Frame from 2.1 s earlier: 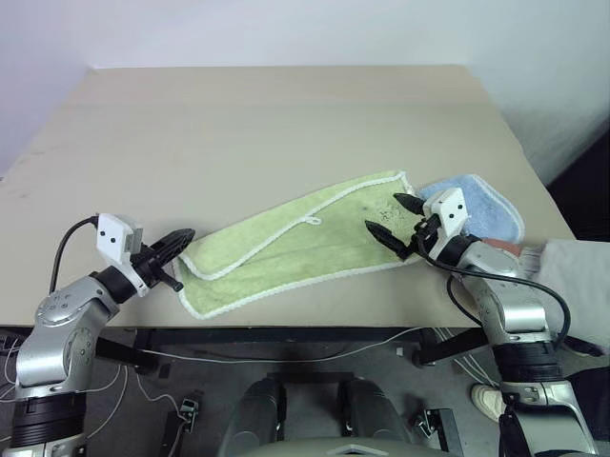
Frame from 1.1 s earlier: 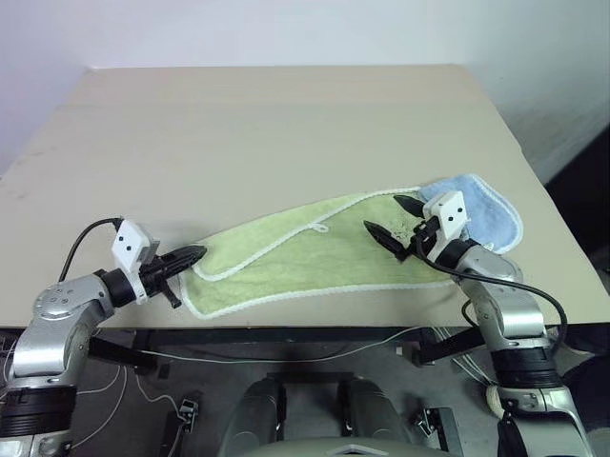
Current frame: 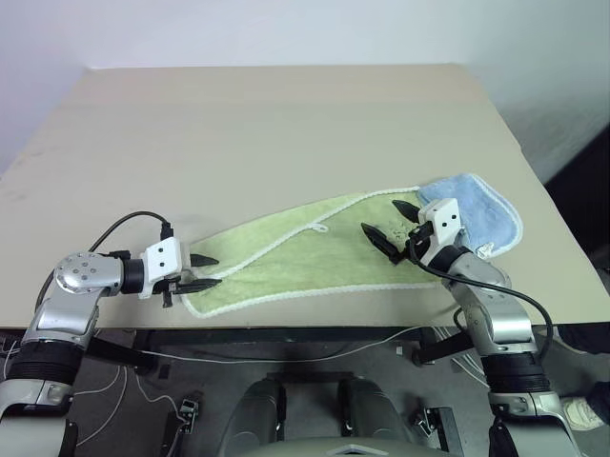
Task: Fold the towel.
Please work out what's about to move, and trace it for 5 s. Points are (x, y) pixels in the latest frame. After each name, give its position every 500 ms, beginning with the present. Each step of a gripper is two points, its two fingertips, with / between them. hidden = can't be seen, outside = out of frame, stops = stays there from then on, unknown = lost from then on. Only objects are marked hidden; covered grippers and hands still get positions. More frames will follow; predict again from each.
green towel with white trim: (324, 248) (324, 248) (322, 246) (322, 248) (322, 248) (321, 248) (320, 248) (320, 247) (309, 227) (290, 184) (277, 133)
left gripper: (222, 281)/(219, 262) (217, 269)/(215, 265) (208, 261)/(204, 255) (212, 272)/(207, 254) (209, 258)/(206, 252) (207, 248)/(203, 242) (207, 252)/(203, 247) (207, 254)/(203, 249) (189, 210)/(184, 205) (154, 140)/(148, 135) (125, 123)/(118, 117)
right gripper: (361, 224)/(392, 201) (364, 222)/(396, 198) (363, 219)/(395, 195) (363, 219)/(395, 195) (368, 216)/(399, 188) (384, 205)/(409, 168) (397, 198)/(409, 164) (405, 193)/(408, 177) (410, 164)/(411, 159) (422, 118)/(424, 113) (448, 103)/(449, 97)

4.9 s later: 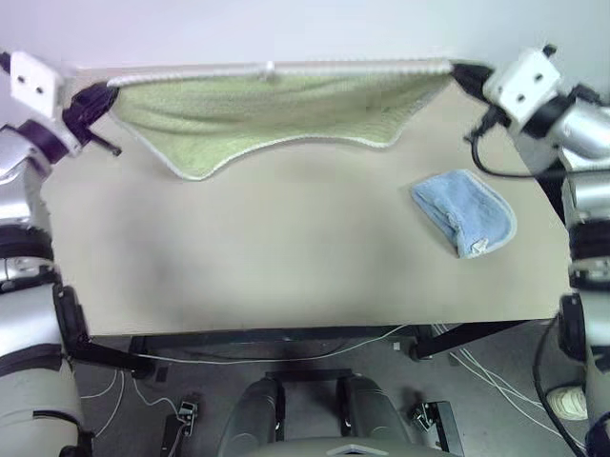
green towel with white trim: (274, 111) (291, 220) (284, 224) (286, 219) (284, 218) (284, 218) (284, 218) (283, 218) (277, 220) (279, 219) (294, 214)
left gripper: (118, 90)/(112, 84) (150, 252)/(144, 248) (152, 237)/(146, 232) (173, 209)/(167, 205) (177, 212)/(160, 200) (153, 200)/(147, 206) (212, 244)/(185, 212) (254, 269)/(234, 237) (258, 269)/(236, 237) stops
right gripper: (450, 71)/(452, 65) (439, 231)/(440, 225) (429, 218)/(430, 212) (404, 190)/(406, 186) (397, 193)/(408, 172) (397, 189)/(431, 156) (394, 223)/(400, 235) (390, 216)/(403, 241) (387, 208)/(396, 233) (391, 213)/(395, 224) (389, 201)/(392, 205)

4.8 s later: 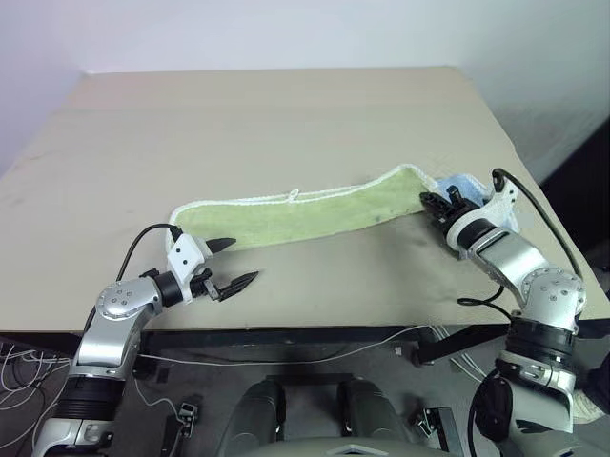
green towel with white trim: (303, 213) (280, 216) (266, 218) (266, 219) (265, 219) (266, 220) (267, 221) (259, 220) (246, 214) (287, 209) (295, 213)
left gripper: (258, 271)/(236, 240) (264, 274)/(241, 243) (266, 276)/(241, 247) (253, 266)/(227, 250) (232, 248)/(207, 254) (216, 231)/(200, 245) (200, 214)/(193, 235) (177, 230)/(173, 236) (163, 196)/(158, 199) (297, 194)/(291, 195) (328, 219)/(319, 212)
right gripper: (420, 194)/(423, 202) (341, 210)/(345, 211) (289, 225)/(298, 218) (293, 217)/(304, 209) (304, 201)/(309, 198) (315, 192)/(319, 190) (325, 184)/(329, 181) (327, 193)/(331, 190) (331, 193)/(335, 190) (350, 192)/(354, 189) (366, 194)/(370, 191)

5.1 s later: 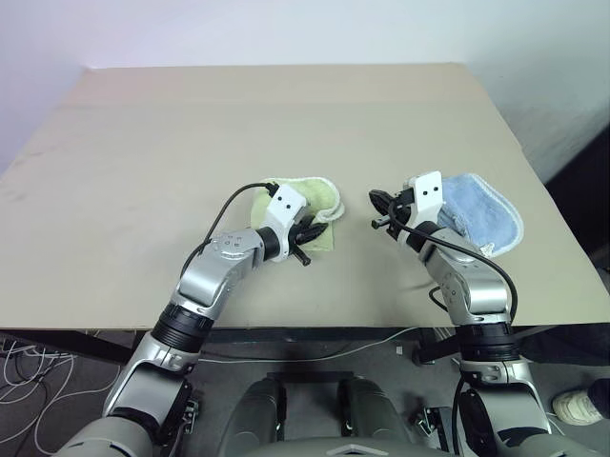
green towel with white trim: (295, 214) (295, 214) (294, 216) (294, 216) (295, 216) (296, 216) (299, 216) (295, 210) (178, 154) (103, 184) (97, 194)
left gripper: (327, 225)/(317, 216) (302, 186)/(277, 178) (287, 209)/(276, 205) (241, 200)/(237, 204) (236, 201)/(230, 210) (259, 215)/(252, 223) (274, 227)/(268, 233) (269, 219)/(265, 224) (159, 152)/(155, 156) (100, 202)/(98, 208) (111, 207)/(107, 219)
right gripper: (369, 194)/(373, 191) (363, 182)/(367, 179) (322, 209)/(326, 206) (319, 203)/(323, 201) (331, 193)/(335, 190) (334, 194)/(338, 191) (335, 195)/(339, 192) (335, 193)/(339, 190) (338, 188)/(342, 185) (340, 189)/(344, 186) (336, 193)/(340, 190)

